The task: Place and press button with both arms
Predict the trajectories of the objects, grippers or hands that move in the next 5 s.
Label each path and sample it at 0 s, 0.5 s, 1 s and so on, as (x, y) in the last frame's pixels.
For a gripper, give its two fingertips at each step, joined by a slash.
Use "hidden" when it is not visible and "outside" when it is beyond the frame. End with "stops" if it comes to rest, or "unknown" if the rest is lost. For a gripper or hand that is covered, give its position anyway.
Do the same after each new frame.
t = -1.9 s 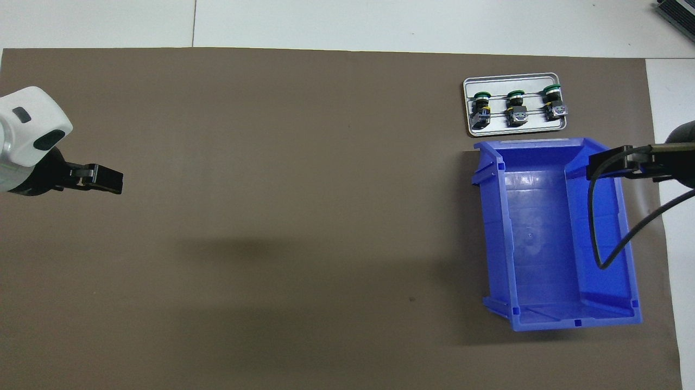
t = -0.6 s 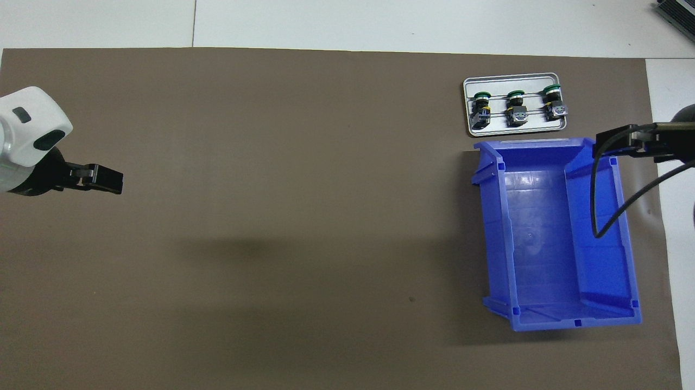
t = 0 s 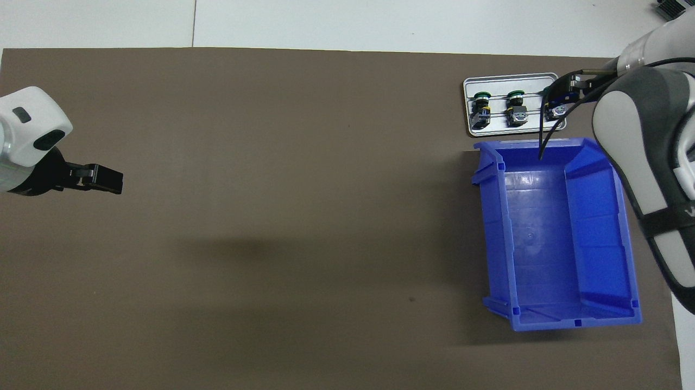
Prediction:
green push button: (517, 107) (517, 107) (517, 107) (517, 107) (517, 107) (517, 107) (520, 107) (523, 106) (460, 115) hidden hidden
robot's right gripper: (599, 107)/(554, 105) (569, 97)/(530, 94) (550, 100)/(516, 100) (537, 103)/(507, 104) (532, 109)/(505, 109) (524, 110)/(508, 111) (539, 96)/(522, 95) (544, 104)/(527, 97) (473, 123)/(460, 108) (380, 156)/(375, 137) (318, 186)/(316, 168)

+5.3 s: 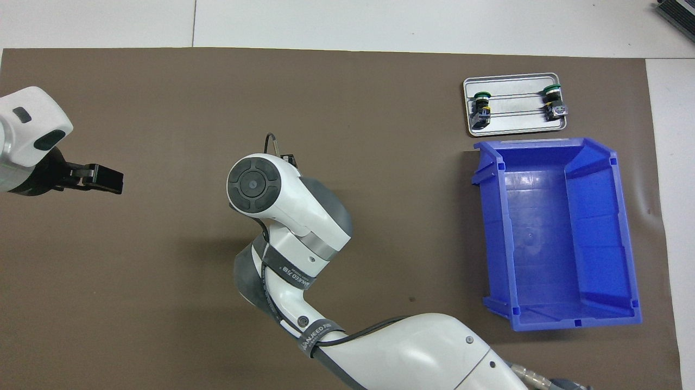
robot's left gripper: (115, 186)/(60, 184) (127, 180)/(72, 175) (128, 176)/(81, 148) (172, 193)/(152, 145) (179, 221)/(178, 169) (190, 237)/(191, 184) (247, 232)/(244, 185) (297, 220)/(291, 178) (312, 216)/(306, 179) (321, 227)/(317, 192) (318, 235)/(314, 201)
robot's right gripper: (299, 199)/(297, 182) (294, 210)/(292, 194) (305, 222)/(302, 206) (307, 224)/(303, 206) (326, 219)/(319, 190) (387, 226)/(370, 193) (472, 216)/(436, 184) (564, 193)/(513, 171) (638, 161)/(582, 143) (655, 165)/(595, 155) (654, 172)/(594, 166)

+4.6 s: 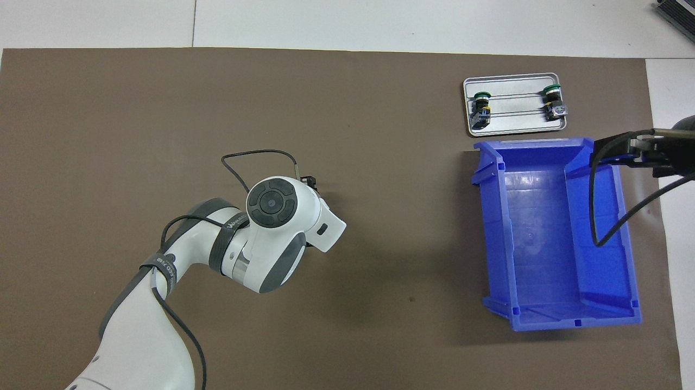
green push button: hidden hidden hidden (312, 213) (312, 200) (312, 182) (295, 176) (275, 174) (248, 162) (225, 157) (230, 169)
robot's left gripper: (320, 229)/(316, 194) (318, 233)/(314, 201) (321, 228)/(318, 201) (322, 216)/(321, 203) (324, 209)/(322, 196) (327, 185)/(323, 172) (318, 180)/(312, 166) (290, 174)/(285, 160) (258, 166)/(254, 152) (235, 164)/(233, 150) (241, 175)/(238, 161)
robot's right gripper: (655, 169)/(595, 160) (653, 175)/(594, 168) (655, 178)/(595, 172) (657, 180)/(596, 178) stops

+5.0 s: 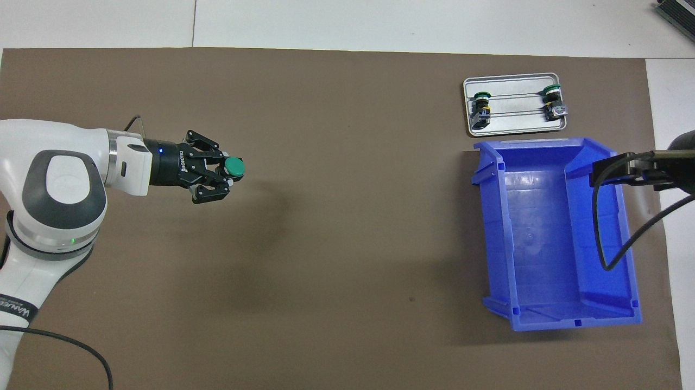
green push button: (230, 169) (250, 167) (267, 164) (283, 162) (296, 160) (298, 159) (291, 143) (291, 119) (288, 107) (290, 98) (298, 114)
robot's left gripper: (242, 175)/(239, 161) (265, 170)/(259, 157) (288, 162)/(281, 150) (304, 158)/(295, 147) (306, 156)/(298, 146) (310, 160)/(302, 149) (300, 138)/(291, 128) (302, 117)/(293, 108) (296, 98)/(286, 89) (299, 96)/(290, 88) (312, 98)/(304, 89)

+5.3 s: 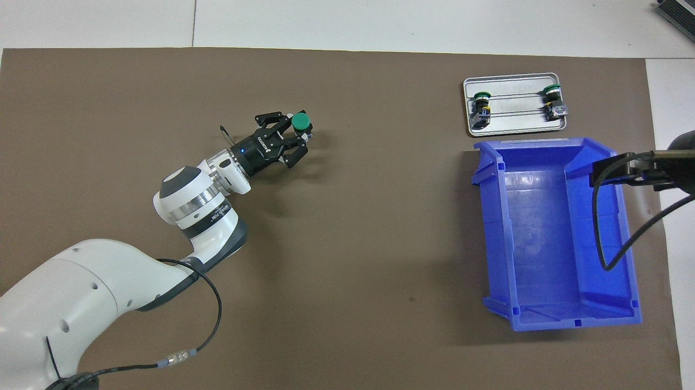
green push button: (302, 124) (307, 164) (310, 184) stops
robot's left gripper: (312, 123)/(304, 113) (318, 163)/(311, 152) (320, 184)/(314, 172) (322, 189)/(316, 176) (323, 199)/(312, 175) (327, 208)/(311, 173) (330, 210)/(314, 175) (331, 210)/(317, 177) (332, 211)/(317, 176) (327, 209)/(312, 176) (324, 207)/(309, 174)

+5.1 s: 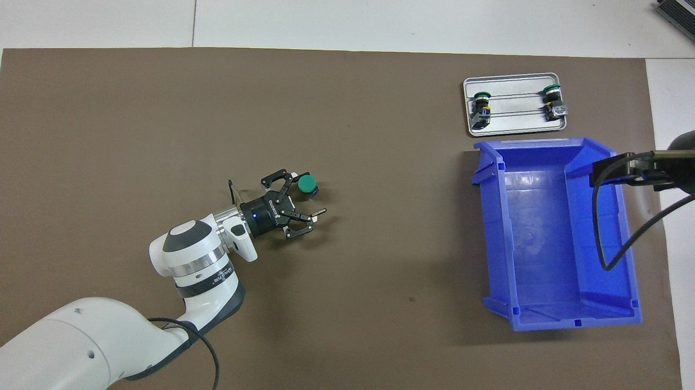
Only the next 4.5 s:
robot's left gripper: (324, 206)/(308, 173) (321, 204)/(304, 171) (321, 204)/(304, 172) (326, 206)/(310, 173) (325, 197)/(307, 164) (325, 183)/(303, 151) (323, 125)/(290, 99) (280, 54)/(251, 47) outside/(209, 14) outside

